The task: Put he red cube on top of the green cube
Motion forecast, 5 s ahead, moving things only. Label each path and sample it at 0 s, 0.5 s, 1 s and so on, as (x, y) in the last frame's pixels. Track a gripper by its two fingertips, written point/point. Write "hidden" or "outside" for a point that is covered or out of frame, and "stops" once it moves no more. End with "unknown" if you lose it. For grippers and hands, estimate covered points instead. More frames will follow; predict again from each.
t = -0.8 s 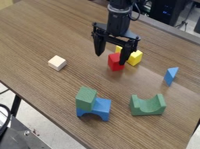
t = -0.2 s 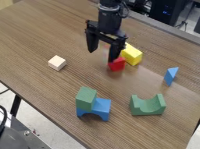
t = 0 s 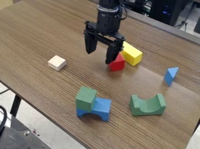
red cube: (116, 62) (116, 62) (116, 62) (116, 62) (117, 62) (116, 59) (113, 48) (106, 48) (89, 68) (80, 82) (93, 78)
black robot gripper: (89, 53)/(107, 64) (89, 52)/(106, 62) (93, 50)/(108, 60) (102, 53)/(116, 64) (107, 57)/(120, 68) (106, 57)/(118, 65) (102, 47)/(116, 55) (94, 49)/(110, 57) (75, 69)/(93, 78) (65, 81)/(84, 92) (78, 78)/(96, 88)

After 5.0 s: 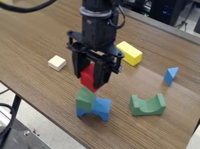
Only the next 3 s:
red cube: (93, 78) (86, 74) (85, 77) (86, 82) (86, 84) (86, 86) (85, 87)
black robot gripper: (78, 78)/(96, 88) (72, 75)/(90, 84) (71, 77)/(88, 87) (73, 81)/(90, 91) (74, 75)/(94, 85) (76, 65)/(100, 78) (77, 60)/(103, 73)

